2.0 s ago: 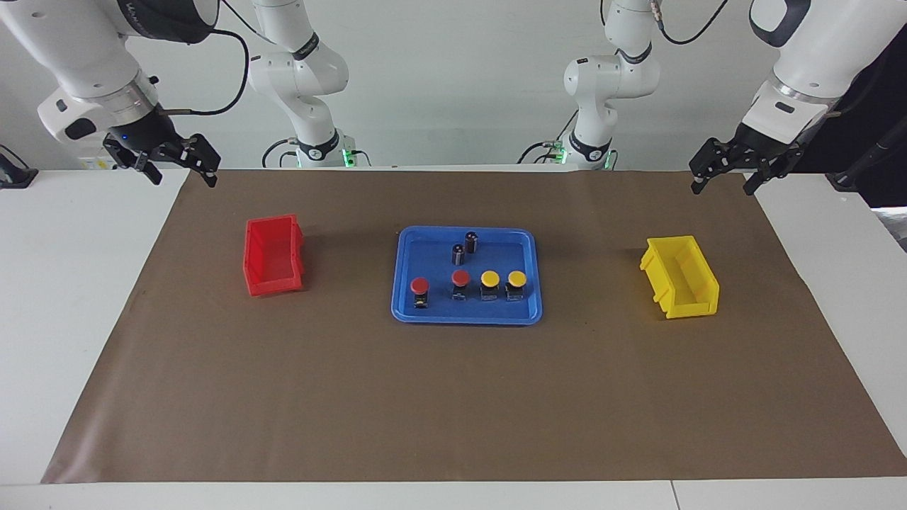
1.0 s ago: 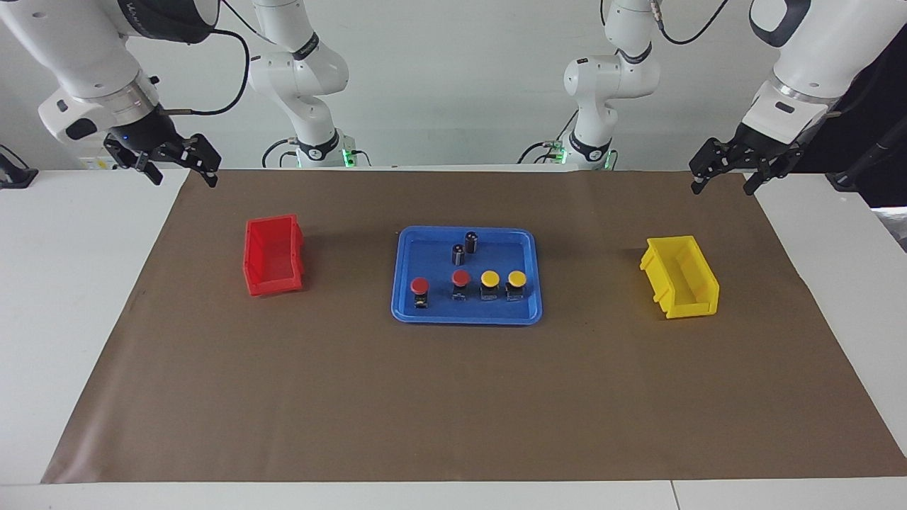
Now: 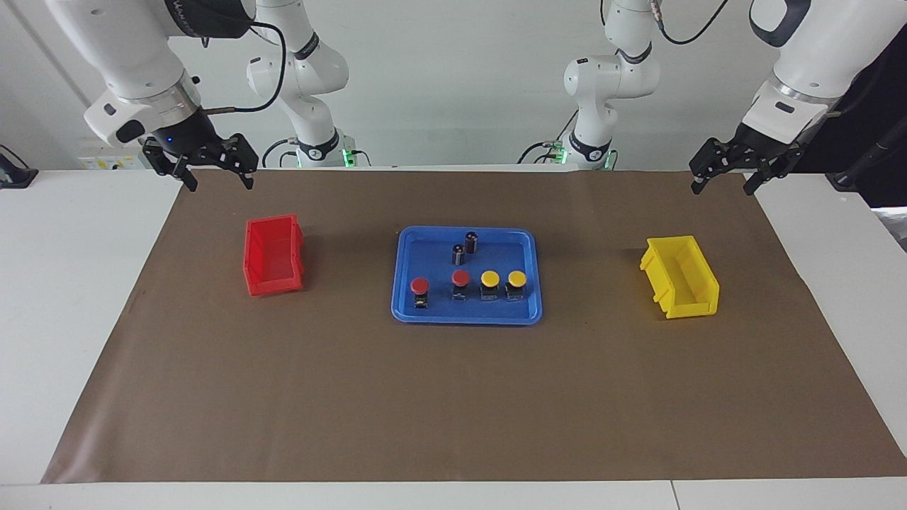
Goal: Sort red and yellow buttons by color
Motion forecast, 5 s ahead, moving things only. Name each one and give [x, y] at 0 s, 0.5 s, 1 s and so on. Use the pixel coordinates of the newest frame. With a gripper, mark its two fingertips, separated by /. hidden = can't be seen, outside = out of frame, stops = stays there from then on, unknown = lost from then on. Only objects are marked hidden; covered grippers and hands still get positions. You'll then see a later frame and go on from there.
red push button: [419, 293] [419, 293] [419, 293] [419, 293] [419, 293] [419, 293] [419, 293] [419, 293] [334, 269] [282, 252] [274, 247]
robot's right gripper: [196, 187]/[248, 186] [277, 229]/[328, 229] [331, 273]/[379, 272] [369, 287]/[413, 286] [388, 293]/[429, 291] [393, 293]/[428, 291] [401, 291]/[435, 288] [412, 290]/[429, 289] [351, 278]/[370, 276] [250, 241]/[268, 237] [263, 245]/[280, 240]

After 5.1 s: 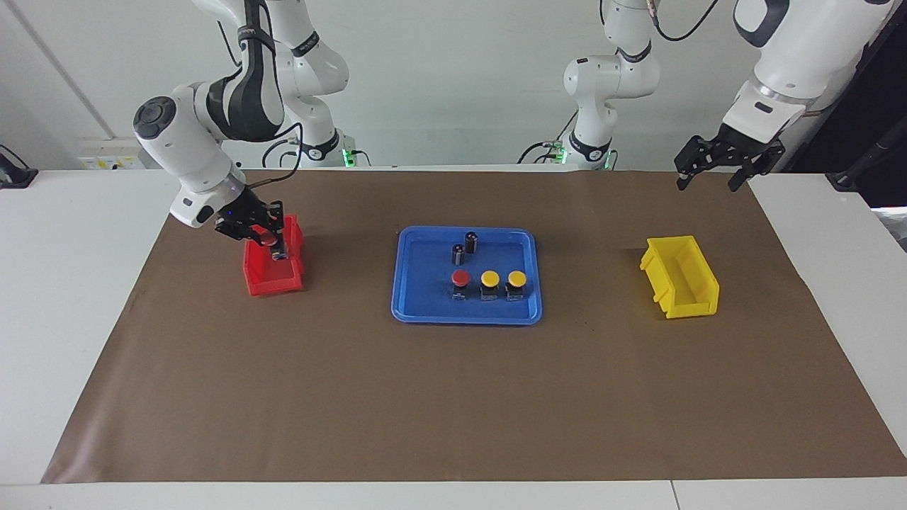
yellow push button: [516, 285] [516, 285] [516, 285] [516, 285] [516, 285] [516, 285] [516, 285] [546, 259] [661, 251] [704, 260] [691, 262]
robot's left gripper: [685, 186]/[733, 187] [550, 237]/[591, 235] [522, 267]/[554, 265] [507, 279]/[537, 276] [504, 280]/[530, 277] [505, 280]/[529, 278] [508, 283]/[525, 281] [534, 255]/[552, 252] [660, 243]/[678, 241] [703, 253]/[721, 252] [681, 258]/[698, 257]
robot's right gripper: [263, 243]/[280, 239] [257, 242]/[274, 238] [260, 236]/[276, 233] [263, 235]/[278, 232] [258, 236]/[282, 231] [235, 230]/[266, 223] [277, 236]/[322, 229] [309, 238]/[355, 233] [409, 267]/[451, 264] [450, 278]/[485, 278] [446, 281]/[478, 281]

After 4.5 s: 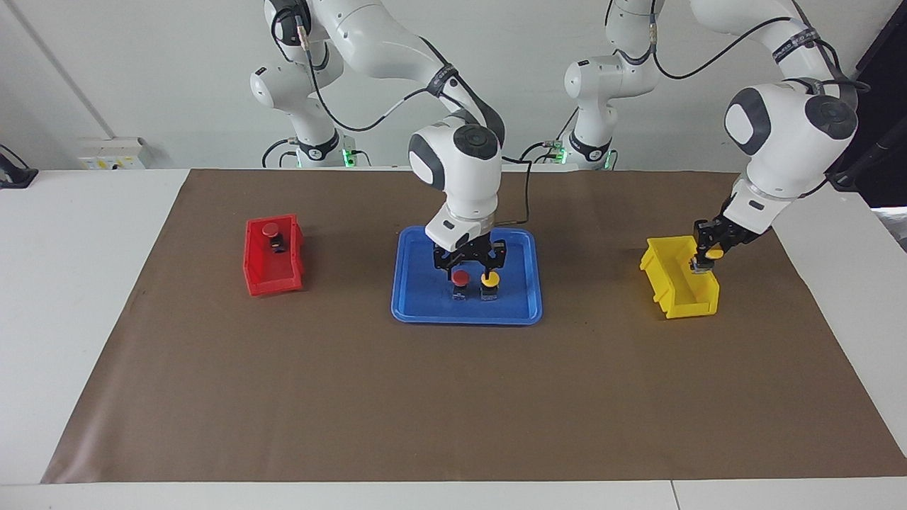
red push button: [459, 285] [459, 285] [459, 285] [459, 285] [451, 284] [386, 274] [285, 251] [265, 249] [271, 256] [274, 259] [276, 261]
yellow push button: [706, 261] [690, 262] [677, 263] stops
robot's left gripper: [702, 254]/[721, 252] [681, 259]/[698, 258] [673, 261]/[689, 259] [670, 259]/[688, 258] [677, 256]/[700, 255] [674, 236]/[717, 236] [689, 194]/[738, 195] [592, 230]/[637, 231] [484, 267]/[524, 263] [476, 288]/[513, 282] [485, 290]/[500, 287]
robot's right gripper: [450, 278]/[484, 278] [446, 281]/[478, 281] [447, 285]/[475, 285] [447, 285]/[470, 285] [449, 285]/[466, 285] [364, 272]/[383, 270] [261, 241]/[280, 238] [251, 250]/[269, 246] [260, 257]/[277, 253] [265, 262]/[282, 258] [255, 262]/[283, 256]

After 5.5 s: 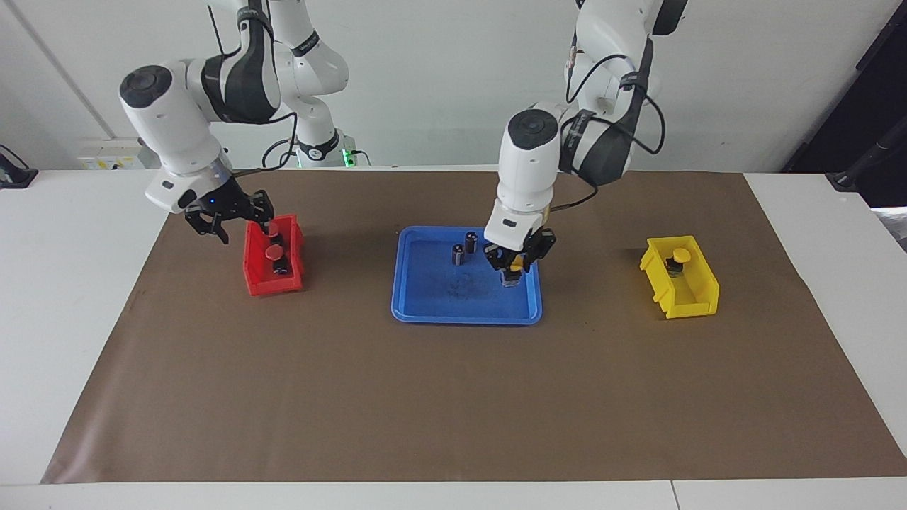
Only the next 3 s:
yellow push button: [513, 271] [636, 277] [706, 288] [697, 288] [690, 288] stops
robot's left gripper: [507, 276]/[524, 271] [655, 282]/[674, 279] [709, 293]/[727, 291] [700, 287]/[717, 285] [689, 291]/[705, 290] [689, 292]/[712, 290] [688, 274]/[730, 272]
robot's right gripper: [227, 241]/[265, 233] [170, 183]/[224, 178] [154, 182]/[207, 181] [158, 183]/[210, 182] stops

